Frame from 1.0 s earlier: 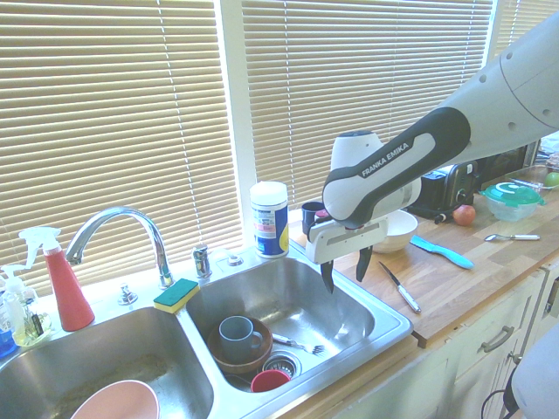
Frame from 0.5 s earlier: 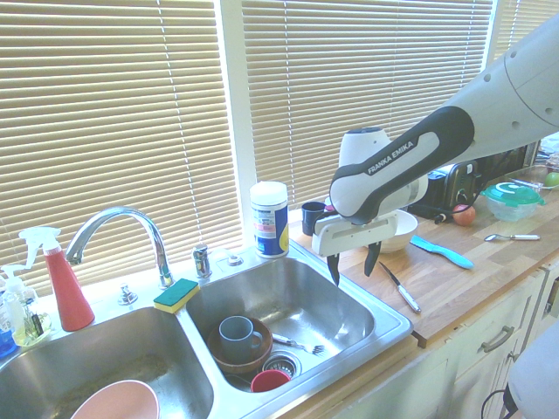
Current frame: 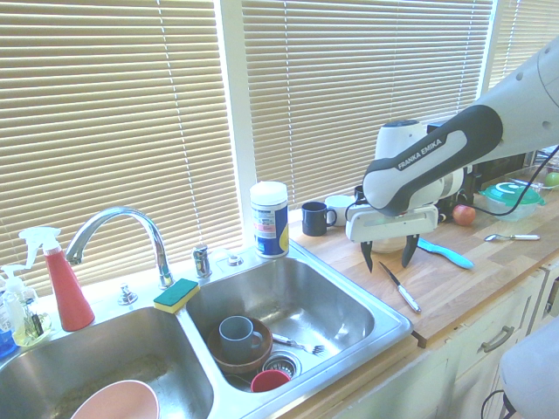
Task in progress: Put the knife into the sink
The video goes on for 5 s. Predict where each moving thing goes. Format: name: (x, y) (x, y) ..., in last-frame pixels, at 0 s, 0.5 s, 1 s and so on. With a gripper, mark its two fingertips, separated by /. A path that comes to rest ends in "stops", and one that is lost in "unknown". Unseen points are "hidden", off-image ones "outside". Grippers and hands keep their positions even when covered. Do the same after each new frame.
silver table knife: (400, 287) (400, 287) (400, 287) (400, 287) (400, 287) (401, 287) (400, 286) (391, 274) (359, 273) (321, 287) (297, 309)
white gripper with black fingers: (371, 272)/(404, 267) (394, 292)/(428, 288) (395, 302)/(429, 298) (396, 303)/(429, 299) (401, 302)/(422, 299) (405, 301)/(416, 300) (405, 301)/(412, 299) (396, 286)/(403, 286) (362, 284)/(369, 282) (324, 297)/(331, 295) (300, 321)/(307, 318)

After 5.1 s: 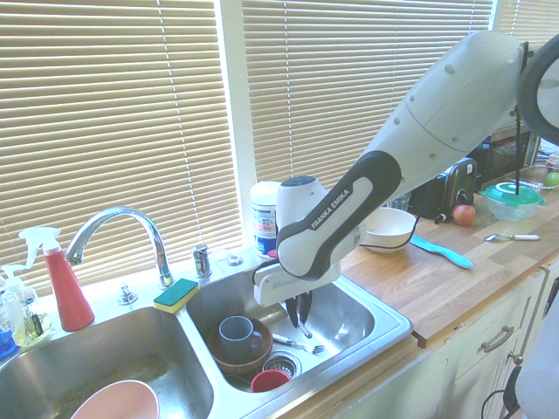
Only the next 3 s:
silver table knife: (293, 316) (288, 329) (282, 339) (283, 345) (286, 349) stops
white gripper with black fingers: (296, 328)/(303, 325) (291, 341)/(297, 339) (286, 352)/(291, 349) (284, 356)/(293, 352) (283, 358)/(297, 355) (279, 353)/(300, 347) (273, 340)/(301, 330)

